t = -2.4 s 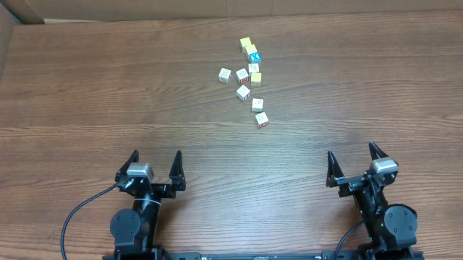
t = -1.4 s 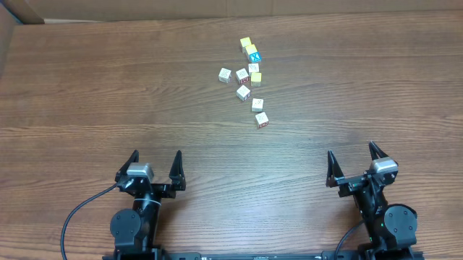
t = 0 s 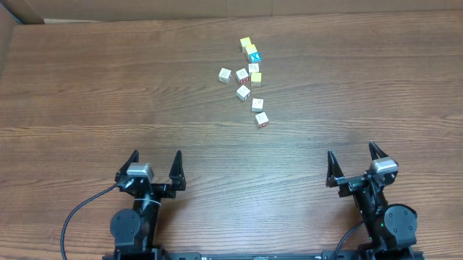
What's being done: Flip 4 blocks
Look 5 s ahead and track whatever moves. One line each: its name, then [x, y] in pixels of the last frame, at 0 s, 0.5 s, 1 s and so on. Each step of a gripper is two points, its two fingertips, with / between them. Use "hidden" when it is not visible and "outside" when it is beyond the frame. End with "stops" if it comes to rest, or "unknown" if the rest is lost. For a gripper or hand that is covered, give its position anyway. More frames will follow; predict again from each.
robot's left gripper: [139, 152]/[176, 153] [139, 152]/[176, 153] [139, 152]/[176, 153] [139, 152]/[176, 153] [141, 152]/[177, 153] [141, 151]/[179, 155] [140, 128]/[180, 132] [163, 132]/[187, 123] [178, 131]/[179, 131] [163, 136]/[194, 122] [163, 133]/[194, 119]
robot's right gripper: [330, 152]/[368, 143] [330, 152]/[368, 143] [330, 152]/[369, 143] [333, 149]/[373, 140] [329, 151]/[368, 140] [346, 144]/[392, 130] [324, 120]/[362, 107] [281, 108]/[304, 106] [282, 98]/[300, 103] [257, 91]/[285, 92] [248, 105]/[273, 104]

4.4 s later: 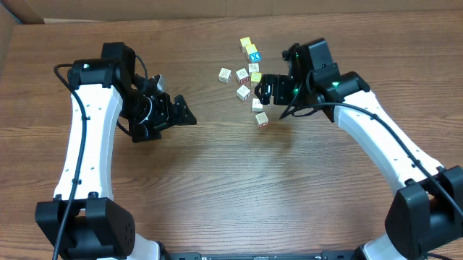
white letter block with red side: [262, 120] [262, 120] hidden [266, 130] hidden hidden hidden hidden hidden hidden hidden
robot's right gripper: [257, 92]/[286, 93] [252, 101]/[277, 100] [254, 118]/[266, 117] [261, 119]/[268, 119] [251, 141]/[258, 141] [239, 144]/[247, 144] [223, 147]/[255, 145] [219, 133]/[248, 131] [228, 124]/[245, 123] [227, 122]/[244, 122] [233, 130]/[242, 129]

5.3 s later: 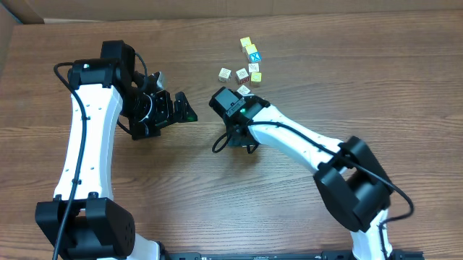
white letter block with red side: hidden [250, 167] [256, 174] hidden [248, 173] hidden hidden hidden hidden hidden hidden
robot's right gripper: [243, 136]/[252, 135] [225, 148]/[259, 146] [237, 159]/[264, 158] [244, 172]/[264, 172] [244, 171]/[259, 173] [243, 170]/[256, 170] [242, 160]/[251, 161] [245, 150]/[255, 151] stops

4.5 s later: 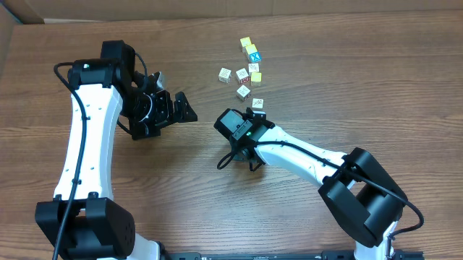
robot's right gripper: [246, 150]/[257, 151] [247, 151]/[257, 152] [245, 153]/[255, 153] [246, 154]/[256, 154] [246, 155]/[256, 155] [248, 157]/[258, 157] [243, 159]/[265, 159] [242, 112]/[277, 115] [263, 80]/[295, 90] [255, 97]/[274, 101] [256, 105]/[270, 106]

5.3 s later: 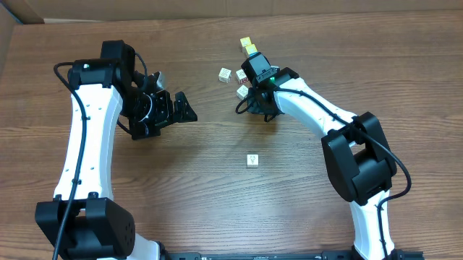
white letter block: hidden [265, 115] [273, 139] [271, 151] [268, 163] [268, 163] [268, 163] hidden hidden hidden hidden
robot's right gripper: [259, 107]/[268, 108] [263, 113]/[272, 113] [262, 135]/[288, 135] [269, 141]/[287, 141] [284, 152]/[284, 152] [274, 159]/[274, 159] [285, 157]/[285, 157] [277, 172]/[277, 172] [273, 176]/[273, 176] [272, 178]/[272, 178] [276, 174]/[276, 174]

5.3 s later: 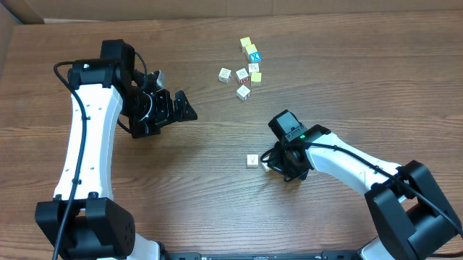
robot's right gripper: [279, 169]/[279, 169] [275, 170]/[275, 170] [276, 165]/[276, 165] [273, 160]/[273, 161] [271, 156]/[271, 157] [276, 157]/[276, 157] [264, 174]/[264, 174] [264, 175]/[264, 175] [262, 174]/[262, 174] [261, 171]/[261, 171] [260, 175]/[260, 175]

